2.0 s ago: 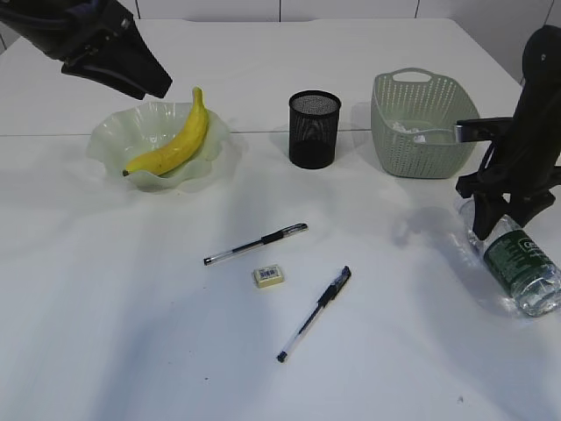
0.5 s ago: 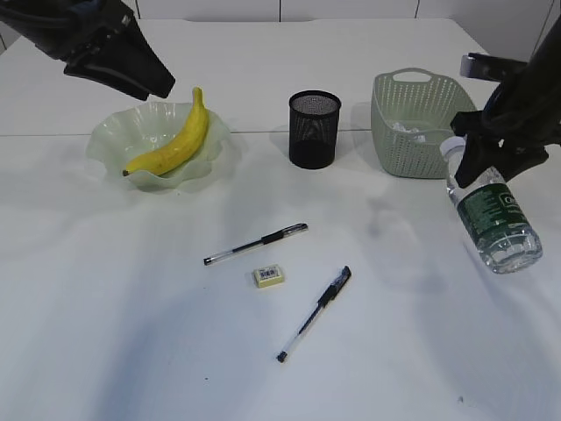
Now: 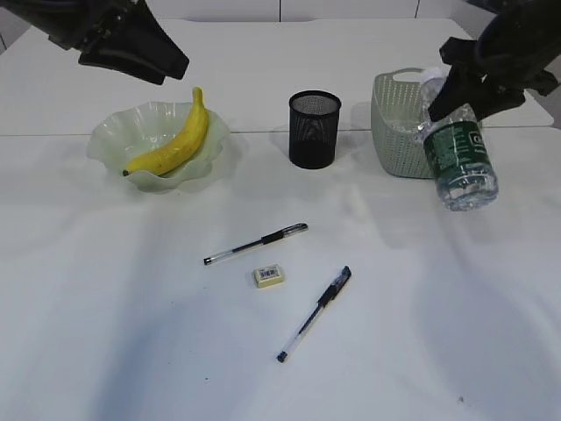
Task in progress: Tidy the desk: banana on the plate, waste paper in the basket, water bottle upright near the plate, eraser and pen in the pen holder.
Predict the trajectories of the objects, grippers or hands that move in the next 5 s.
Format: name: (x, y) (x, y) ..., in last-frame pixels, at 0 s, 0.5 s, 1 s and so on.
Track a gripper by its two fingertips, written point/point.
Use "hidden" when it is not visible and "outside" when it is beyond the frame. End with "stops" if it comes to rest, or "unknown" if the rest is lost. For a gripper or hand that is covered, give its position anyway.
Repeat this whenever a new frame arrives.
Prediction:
clear water bottle with green label: (455, 144) (423, 93) (398, 60) (405, 38) (412, 19) (409, 8) (399, 3) hidden hidden hidden (306, 5)
robot's left gripper: (171, 71)/(187, 66) (190, 43)/(206, 35) (213, 2)/outside outside outside outside (238, 30)/(244, 33) (238, 45)/(244, 49) (238, 45)/(244, 49) (238, 18)/(245, 22) outside
robot's right gripper: (437, 113)/(456, 118) (410, 62)/(426, 70) (385, 25)/(398, 33) outside outside outside outside outside outside outside outside

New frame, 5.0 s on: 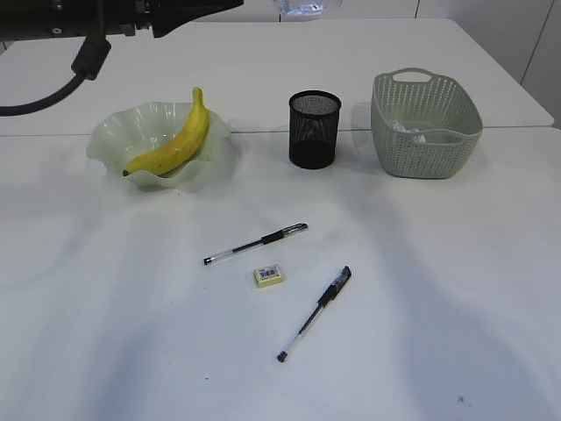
clear water bottle with green label: (306, 5) (292, 12) (289, 12) (287, 12) (274, 14) (263, 15) stops

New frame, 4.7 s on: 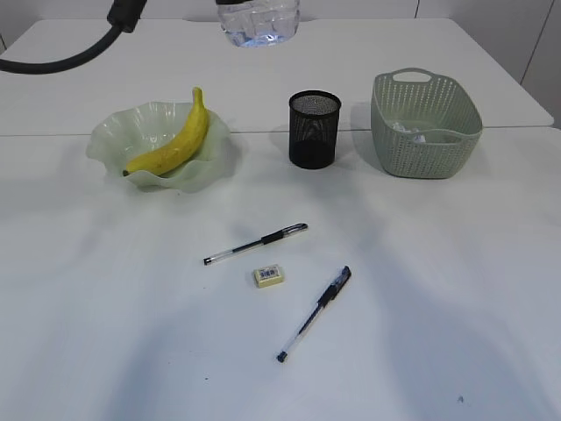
clear water bottle with green label: (259, 16) (259, 16) (259, 16) (258, 16) (257, 16) (251, 19) (232, 17) (201, 15) (189, 15) (173, 20) (143, 31)

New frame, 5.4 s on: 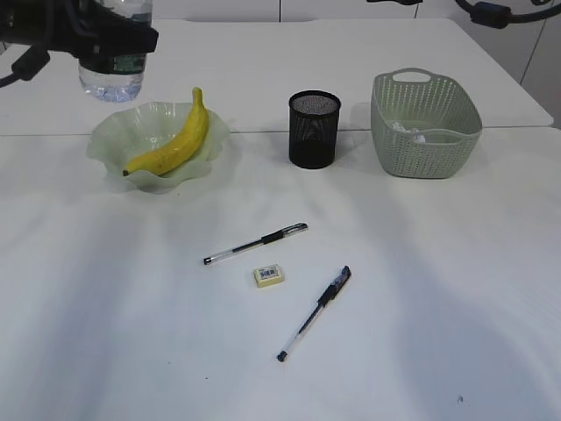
clear water bottle with green label: (116, 40) (110, 78) (108, 111) (111, 141) (124, 169) (139, 183) (150, 178) (158, 181) (163, 175) (170, 174) (178, 169)
robot's left gripper: (140, 19)/(156, 34) (128, 83)/(146, 96) (121, 132)/(141, 144) (126, 142)/(145, 157) (145, 180)/(161, 195) (158, 191)/(172, 205) (172, 183)/(184, 197) (182, 189)/(192, 204) (185, 179)/(195, 193) (186, 179)/(196, 195) (206, 176)/(213, 191)

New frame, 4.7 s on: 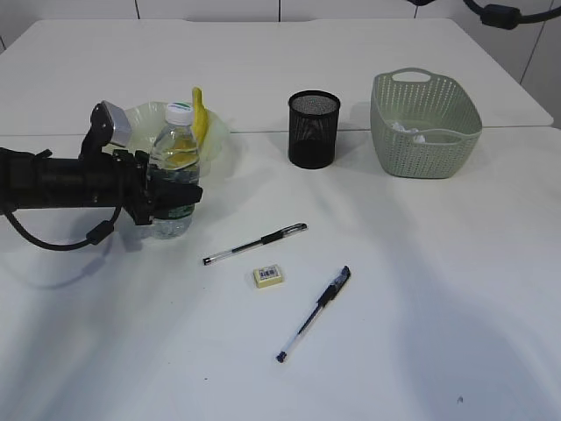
clear water bottle with green label: (174, 173) (180, 167) (181, 166) (181, 166) (181, 166) (181, 166) (181, 166) (185, 165) (189, 164) stops
robot's left gripper: (198, 178)/(206, 194) (207, 169)/(214, 186) (206, 169)/(213, 186) (205, 169)/(212, 185) (204, 169)/(212, 186) (204, 169)/(212, 186) (204, 168)/(212, 186) (203, 159)/(211, 176) (218, 166)/(226, 184) stops

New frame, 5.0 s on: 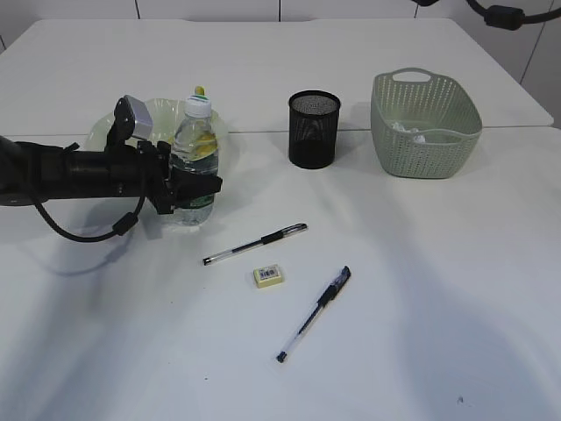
robot's left gripper: (218, 167)/(227, 185) (217, 167)/(227, 185) (217, 167)/(227, 186) (216, 166)/(227, 186) (215, 166)/(227, 187) (208, 162)/(221, 181) (205, 160)/(219, 179) (207, 159)/(221, 177) (209, 157)/(220, 175) (208, 153)/(221, 171) (206, 132)/(220, 151)

